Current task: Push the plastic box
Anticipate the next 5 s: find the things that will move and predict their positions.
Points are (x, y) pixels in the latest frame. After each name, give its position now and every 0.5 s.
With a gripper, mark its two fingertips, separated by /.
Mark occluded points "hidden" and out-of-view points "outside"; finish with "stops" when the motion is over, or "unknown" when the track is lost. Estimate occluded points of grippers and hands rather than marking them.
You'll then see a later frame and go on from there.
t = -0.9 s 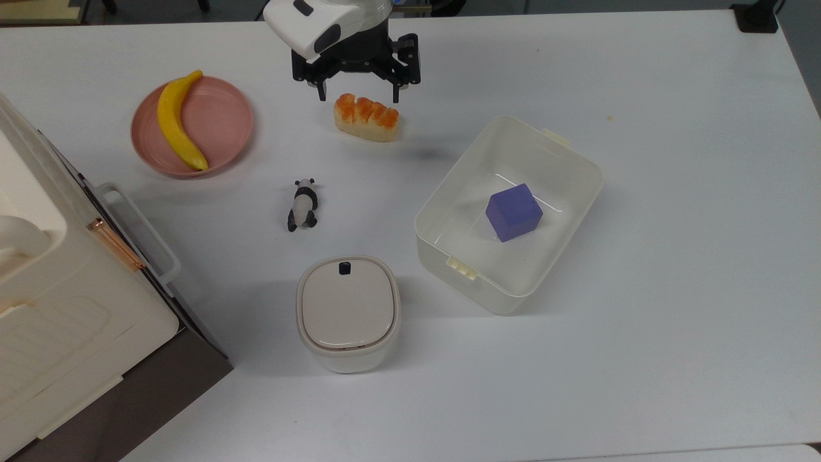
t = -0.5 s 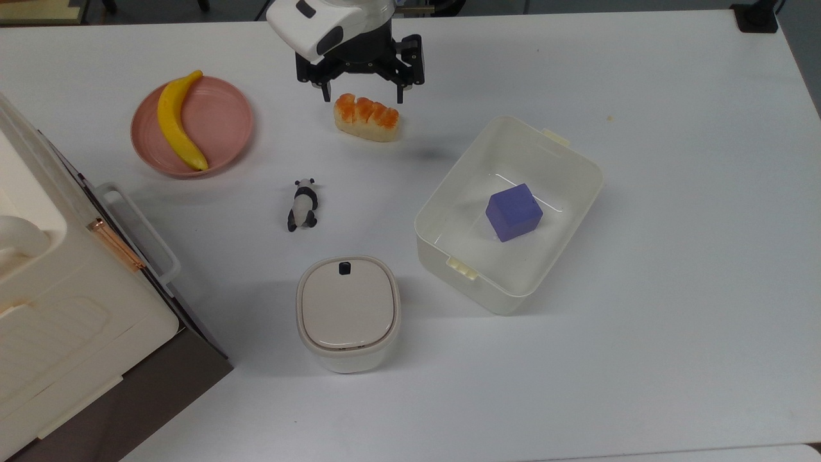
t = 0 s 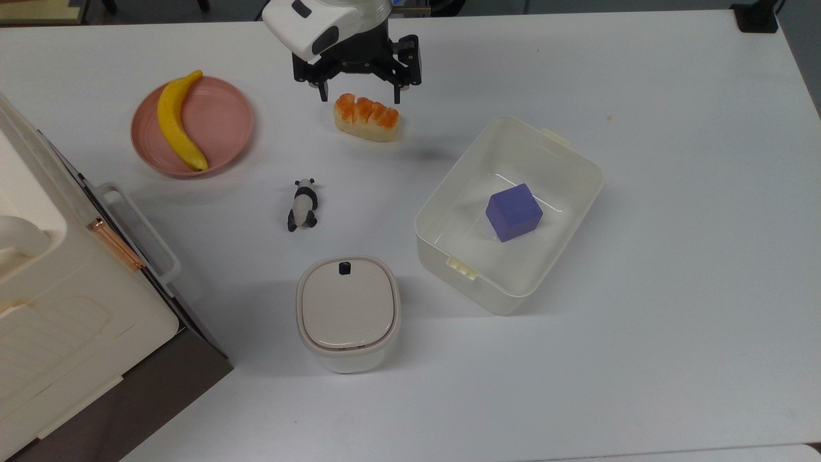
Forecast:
translucent plastic box: (508, 214) (508, 214) (508, 214) (508, 214) (508, 214) (508, 214) (511, 216) (526, 226) (534, 232) stops
purple cube: (513, 212) (513, 212) (513, 212) (513, 212) (513, 212) (513, 212) (516, 214) (531, 224) (538, 228) stops
gripper: (328, 96)/(393, 98) (327, 95)/(393, 98) (321, 96)/(387, 99) (321, 94)/(387, 98) (361, 98)/(425, 92) (394, 138)/(441, 101) (407, 175)/(445, 136) (439, 206)/(473, 168) (445, 214)/(476, 177) (385, 172)/(436, 147) (327, 117)/(394, 116)

